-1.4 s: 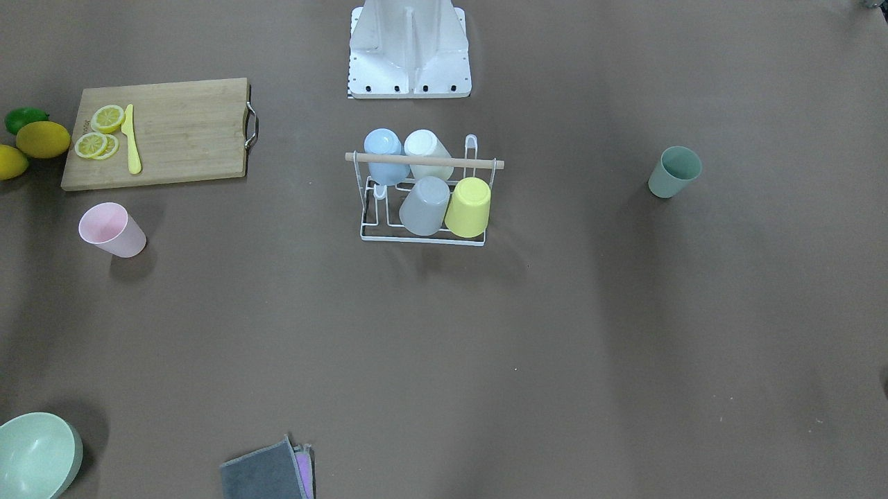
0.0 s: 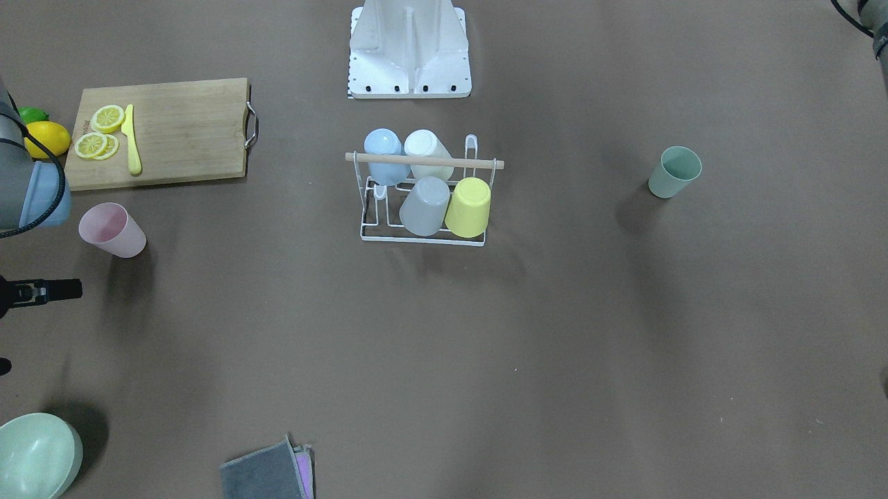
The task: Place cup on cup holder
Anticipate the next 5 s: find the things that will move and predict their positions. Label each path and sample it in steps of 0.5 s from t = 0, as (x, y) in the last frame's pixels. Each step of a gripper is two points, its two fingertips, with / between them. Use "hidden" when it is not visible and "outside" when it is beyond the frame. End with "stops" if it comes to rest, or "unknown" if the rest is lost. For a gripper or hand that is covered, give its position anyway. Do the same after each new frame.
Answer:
pink cup: (112, 230) (112, 230) (112, 230) hidden hidden hidden hidden hidden hidden hidden (100, 249)
robot's left gripper: outside outside/(869, 298) outside/(841, 288) (853, 271)/(802, 284) (787, 255)/(739, 268) (739, 240)/(694, 254) (712, 220)/(668, 232) (711, 208)/(667, 219) (695, 200)/(652, 209) (698, 183)/(655, 191) (704, 178)/(662, 185)
robot's right gripper: (83, 290)/(21, 297) (117, 266)/(58, 273) (125, 262)/(68, 268) (132, 258)/(77, 261) (138, 252)/(85, 254) (138, 245)/(87, 247) (136, 241)/(87, 245) (136, 240)/(91, 244) (135, 241)/(96, 244) (125, 251)/(85, 256) (123, 256)/(84, 267)

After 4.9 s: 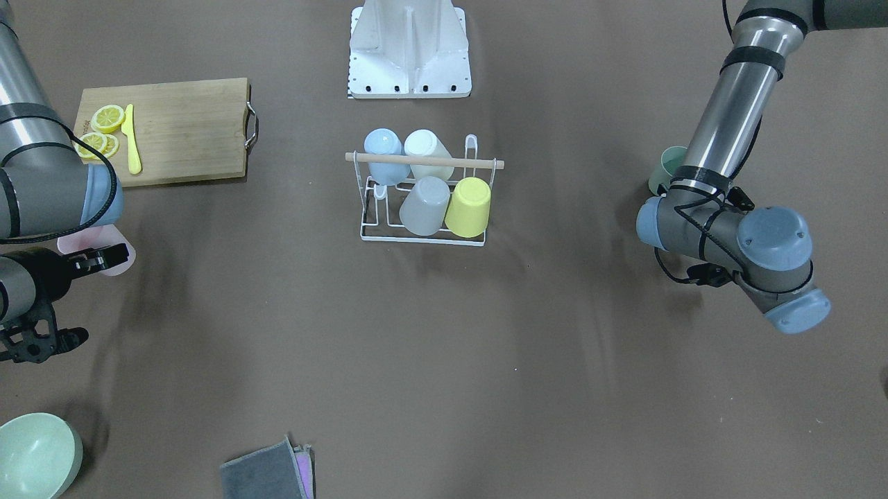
pink cup: (97, 248) (108, 250) (118, 252) (128, 254) (153, 245) (178, 235) (203, 226) (239, 219) (276, 211) (313, 202) (345, 193)
green cup: (674, 172) (674, 172) (674, 172) (674, 172) (674, 171) (673, 171) (673, 171) (671, 167) (671, 167) (672, 180) (679, 202)
robot's left gripper: (702, 179)/(660, 186) (708, 176)/(665, 183) (707, 176)/(664, 184) (706, 176)/(664, 183) (707, 174)/(665, 182) (701, 174)/(659, 182) (694, 173)/(653, 181) (692, 168)/(656, 176) (686, 163)/(657, 169) (690, 168)/(662, 174) (691, 203)/(665, 208)
robot's right gripper: (124, 254)/(85, 263) (116, 266)/(82, 282) (123, 261)/(99, 287) (143, 248)/(130, 284) (165, 228)/(166, 272) (177, 213)/(190, 264) (201, 203)/(218, 256) (239, 191)/(257, 239) (278, 191)/(293, 231) (306, 180)/(319, 218) (343, 177)/(356, 211)

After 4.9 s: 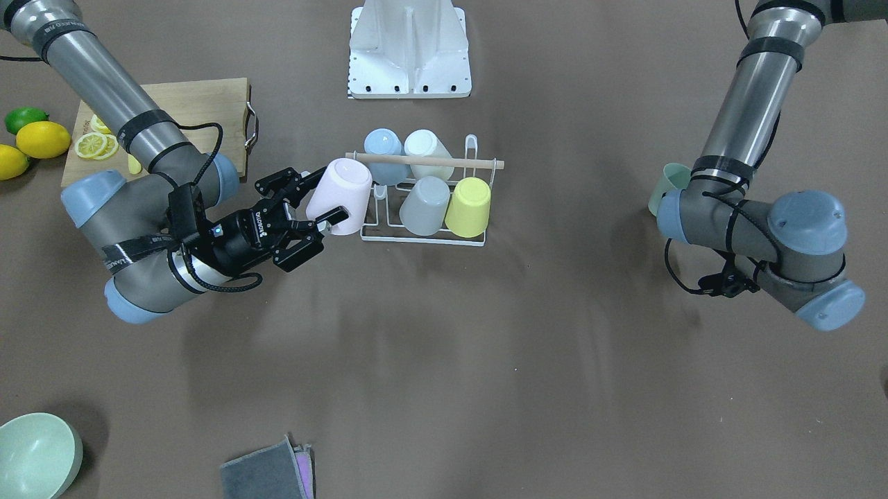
pink cup: (340, 195) (357, 186) (374, 177) (381, 171) (377, 170) (373, 169) (377, 180) (381, 191) stops
green cup: (673, 190) (693, 232) (713, 273) (718, 308) (709, 336) (699, 364) (671, 297) (644, 230) (600, 184) (540, 158) (507, 142)
robot's left gripper: (691, 189)/(664, 194) (705, 243)/(680, 247) (736, 285)/(711, 290) (754, 301)/(727, 301) (759, 327)/(730, 316) (723, 362)/(690, 349) (693, 340)/(664, 322) (675, 243)/(653, 211) (614, 195)/(594, 160) (561, 177)/(538, 143) (517, 153)/(492, 124)
robot's right gripper: (331, 176)/(344, 212) (362, 170)/(376, 203) (374, 156)/(389, 187) (366, 148)/(381, 177) (365, 147)/(380, 176) (363, 148)/(379, 180) (355, 149)/(374, 190) (329, 154)/(347, 199) (274, 164)/(297, 221) (219, 225)/(238, 278) (203, 261)/(203, 276)

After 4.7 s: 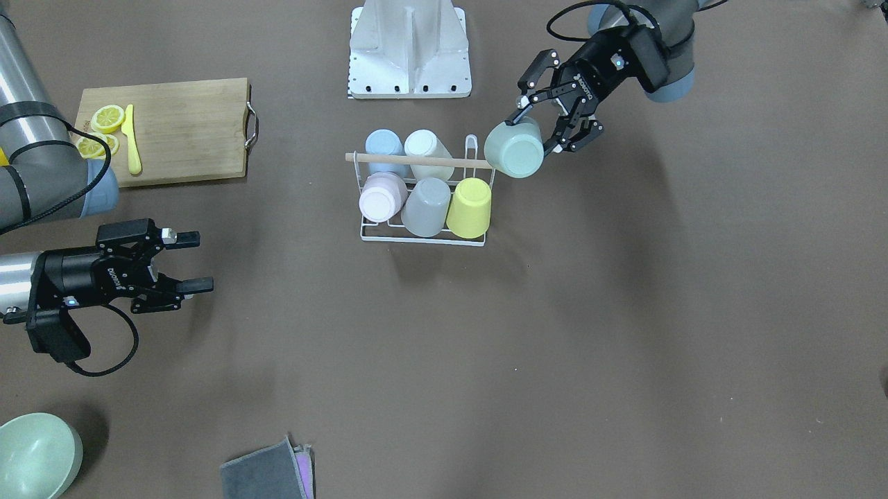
green cup: (515, 147) (501, 138) (492, 132) (487, 128) (483, 125) (484, 130) (485, 135) (482, 143) (474, 155) stops
robot's left gripper: (532, 163)/(508, 132) (516, 150)/(489, 121) (510, 143)/(482, 114) (505, 133)/(476, 106) (500, 136)/(471, 112) (496, 143)/(468, 120) (496, 145)/(468, 122) (518, 151)/(476, 122) (525, 152)/(481, 122) (571, 174)/(522, 140) (655, 230)/(601, 209)
robot's right gripper: (203, 246)/(215, 286) (207, 264)/(196, 263) (180, 253)/(146, 242) (102, 270)/(48, 275) (54, 252)/(1, 261) outside outside stops

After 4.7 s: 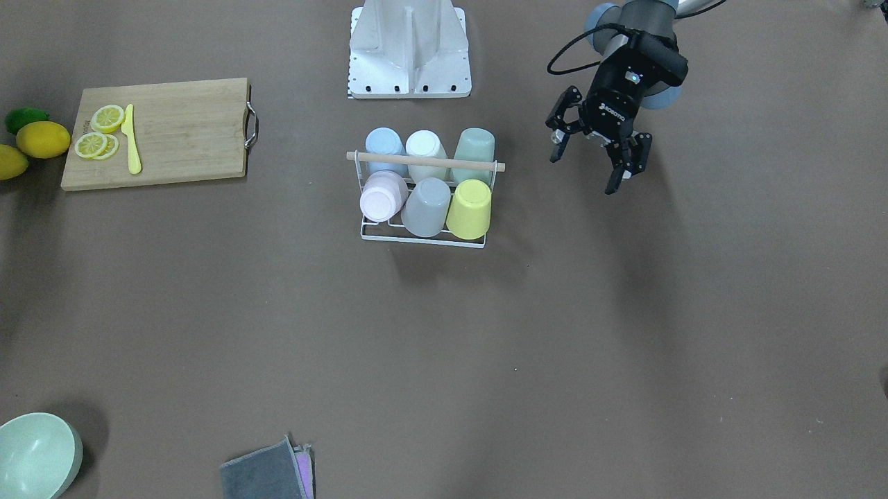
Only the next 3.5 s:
robot's left gripper: (606, 196)/(554, 167) (683, 255)/(629, 238) (750, 291)/(695, 284) (845, 293)/(783, 290) outside outside outside outside

